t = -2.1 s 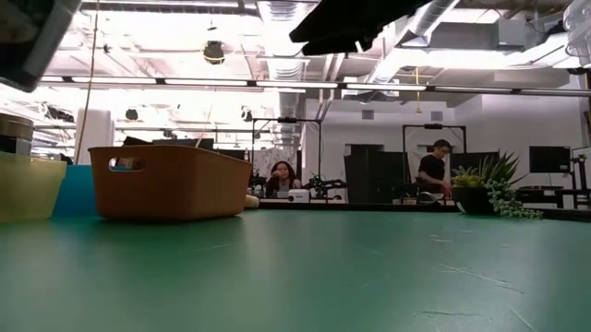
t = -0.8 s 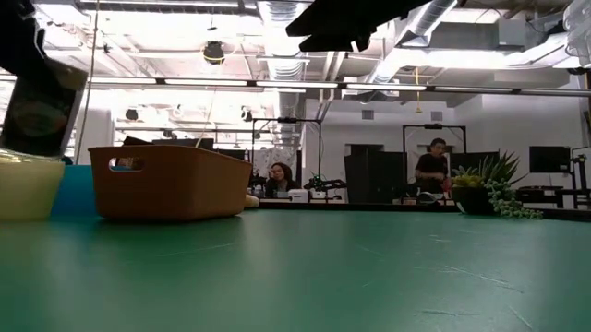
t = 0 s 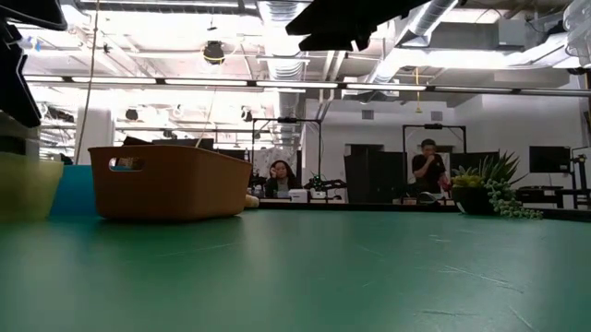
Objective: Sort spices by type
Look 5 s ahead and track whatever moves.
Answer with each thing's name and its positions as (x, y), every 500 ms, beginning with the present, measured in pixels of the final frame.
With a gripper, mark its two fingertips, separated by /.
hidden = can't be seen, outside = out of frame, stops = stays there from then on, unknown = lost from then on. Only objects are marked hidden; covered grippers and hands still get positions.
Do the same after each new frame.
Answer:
robot's left gripper: (33, 118)/(30, 125) (88, 73)/(83, 67) (130, 78)/(128, 55) (144, 78)/(131, 53) (142, 68)/(121, 45) (122, 45)/(90, 25) (120, 51)/(99, 40) (119, 46)/(98, 34) (135, 62)/(121, 54) stops
robot's right gripper: (288, 31)/(301, 46) (302, 8)/(309, 30) (326, 38)/(328, 60) (328, 32)/(331, 52) (343, 65)/(345, 81) (386, 67)/(378, 85) (415, 86)/(408, 109) (433, 62)/(425, 85) (444, 69)/(441, 89) (455, 71)/(455, 91) (454, 90)/(455, 107)

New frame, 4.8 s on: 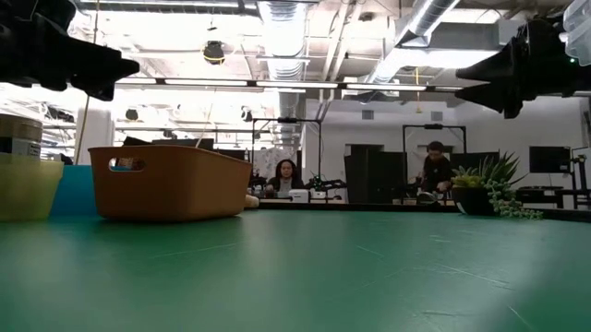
robot's left gripper: (135, 64)/(121, 56) (137, 76)/(125, 70) stops
robot's right gripper: (456, 72)/(455, 91) (454, 102)/(454, 117) (456, 102)/(454, 114) (469, 70)/(455, 97) (479, 70)/(459, 96) stops

